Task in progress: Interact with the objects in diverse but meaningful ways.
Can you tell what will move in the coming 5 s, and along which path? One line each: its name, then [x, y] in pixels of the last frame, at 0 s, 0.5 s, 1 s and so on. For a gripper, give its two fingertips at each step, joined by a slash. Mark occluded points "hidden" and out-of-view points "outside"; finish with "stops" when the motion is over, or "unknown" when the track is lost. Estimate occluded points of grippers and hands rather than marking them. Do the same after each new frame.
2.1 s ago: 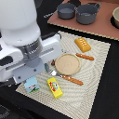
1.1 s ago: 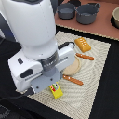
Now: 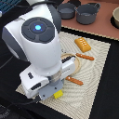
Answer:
yellow butter box: [55, 88] [53, 90] [52, 91] [56, 91] [60, 90] [62, 90] [63, 90] [63, 92] [63, 95] stops
robot gripper: [46, 91]/[63, 83] [48, 90]/[57, 87] [47, 92]/[55, 88] [51, 90]/[60, 88] [55, 89]/[65, 88] [57, 89]/[67, 88] [58, 89]/[68, 88] [59, 91]/[68, 91] [59, 93]/[68, 93] [57, 96]/[78, 95] [58, 96]/[79, 95]

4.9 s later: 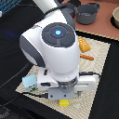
robot gripper: [58, 96]/[79, 96] [57, 95]/[78, 94] [59, 85]/[82, 84] [61, 75]/[84, 73] [62, 66]/[84, 63] [62, 62]/[81, 59] [61, 61]/[81, 58] [60, 59]/[80, 56] [59, 59]/[78, 56] [58, 59]/[77, 56] [60, 56]/[79, 52]

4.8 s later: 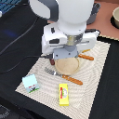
robot gripper: [58, 59]/[77, 56] [64, 50]/[82, 45] [70, 41]/[86, 33] [68, 39]/[84, 31] [63, 42]/[79, 35] [58, 45]/[74, 39] [52, 50]/[68, 44] [47, 54]/[63, 48] [44, 56]/[60, 51] [41, 59]/[57, 53] [47, 58]/[53, 55]

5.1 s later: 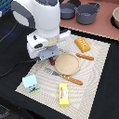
brown sausage: [51, 57] [51, 56] [53, 49] [55, 42] [64, 31] [68, 31] [67, 35] [65, 39] stops
robot gripper: [49, 57]/[52, 56] [49, 56]/[52, 54] [51, 49]/[54, 48] [53, 42]/[56, 41] [62, 32]/[65, 29] [66, 32]/[69, 29] [65, 36]/[68, 34] [63, 40]/[66, 37] [60, 39]/[71, 32] [61, 31]/[74, 23] [65, 30]/[80, 23]

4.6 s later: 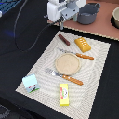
golden bread loaf: [83, 45] [83, 45] [83, 45] [83, 45] [83, 45] [83, 45] [85, 44] [85, 44] [88, 42] [93, 34] [94, 28]
robot gripper: [61, 29]/[75, 21] [66, 30]/[82, 23] [72, 32]/[89, 25] [75, 36]/[92, 30] [78, 41]/[94, 35] [79, 43]/[94, 39] [80, 45]/[91, 41] [80, 45]/[90, 42] [82, 43]/[93, 39] [87, 35]/[99, 32] [87, 29]/[100, 26]

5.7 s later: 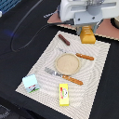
golden bread loaf: [87, 33] [77, 46] [74, 52] [72, 56] [70, 61] [70, 62] [70, 63] stops
robot gripper: [79, 35]/[94, 33] [70, 45]/[85, 44] [67, 51]/[81, 50] [65, 54]/[78, 54] [64, 59]/[76, 59] [64, 60]/[75, 60] [64, 61]/[76, 61] [61, 62]/[78, 62] [61, 60]/[81, 60] [64, 54]/[85, 54] [62, 53]/[85, 53]

